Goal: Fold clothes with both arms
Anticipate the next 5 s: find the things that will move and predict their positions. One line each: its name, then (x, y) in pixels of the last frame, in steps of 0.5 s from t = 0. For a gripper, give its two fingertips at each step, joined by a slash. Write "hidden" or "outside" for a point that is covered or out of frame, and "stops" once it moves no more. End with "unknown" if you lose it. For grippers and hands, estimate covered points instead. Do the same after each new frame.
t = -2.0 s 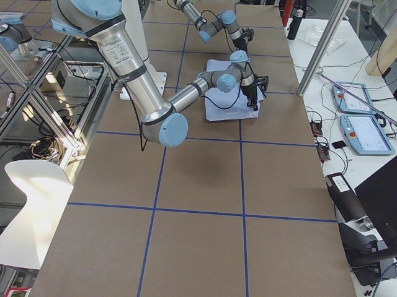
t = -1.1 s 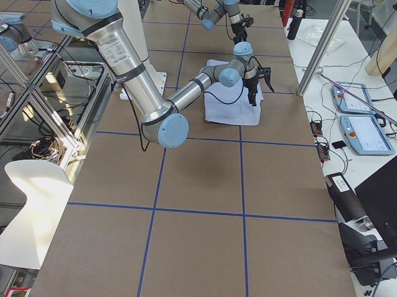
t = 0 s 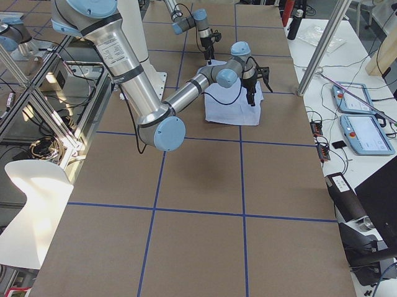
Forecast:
light blue shirt: (233, 93) (233, 93) (234, 90) (235, 87) (241, 78) (250, 77) stops
robot's left gripper: (213, 60)/(210, 65) (210, 64)/(208, 68) (209, 66)/(209, 66) (224, 57)/(224, 57) (256, 52)/(256, 52) (274, 57)/(274, 57) (279, 48)/(278, 52) (267, 33)/(263, 40) (232, 38)/(231, 42) (210, 56)/(213, 60) (208, 62)/(211, 65)
robot's right gripper: (254, 93)/(253, 106) (254, 93)/(253, 105) (254, 93)/(253, 105) (253, 92)/(252, 104) (252, 91)/(251, 104) (250, 90)/(250, 102) (249, 87)/(247, 99) (241, 78)/(237, 90) (230, 74)/(223, 85) stops

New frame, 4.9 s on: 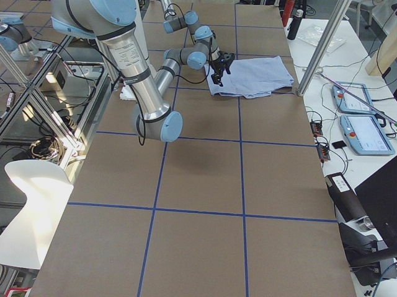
robot's right gripper: (229, 75)/(222, 86) (229, 75)/(222, 86) (229, 76)/(222, 87) (229, 77)/(222, 88) (225, 79)/(218, 89) (221, 83)/(213, 91) (222, 85)/(213, 92) (224, 86)/(216, 94) (224, 86)/(217, 94) (224, 87)/(217, 94) (222, 90)/(220, 91)

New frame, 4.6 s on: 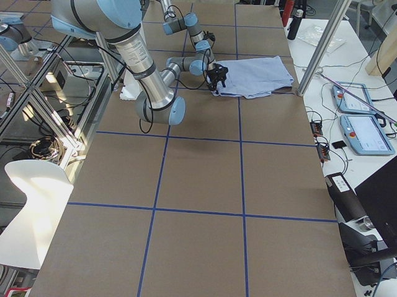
light blue shirt: (250, 77) (247, 78) (245, 78) (230, 81) (212, 83) (215, 85) (217, 86) (219, 87) (220, 88) stops
robot's left gripper: (209, 66)/(209, 66) (209, 66)/(209, 66) (207, 62)/(207, 62) (196, 50)/(196, 50) (189, 41)/(189, 41) (206, 53)/(206, 53) (219, 58)/(219, 58) (228, 68)/(228, 68) (230, 70)/(230, 70) (230, 70)/(230, 70) (235, 61)/(235, 65)
robot's right gripper: (224, 87)/(218, 94) (221, 90)/(221, 91) (218, 86)/(217, 86) (195, 72)/(195, 72) (191, 68)/(191, 69) (204, 76)/(203, 77) (216, 82)/(216, 82) (225, 86)/(225, 87) (231, 89)/(231, 89) (236, 89)/(235, 90) (243, 85)/(239, 93)

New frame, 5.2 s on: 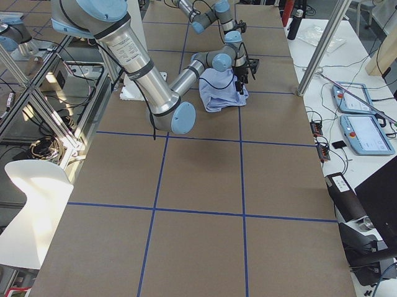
robot's left gripper: (238, 54)/(237, 59) (243, 30)/(238, 37) (243, 5)/(236, 11) outside/(232, 5) outside/(227, 0) outside outside outside outside stops
robot's right gripper: (246, 84)/(242, 94) (242, 99)/(242, 111) (230, 141)/(235, 157) (196, 176)/(198, 197) (189, 181)/(190, 202) stops

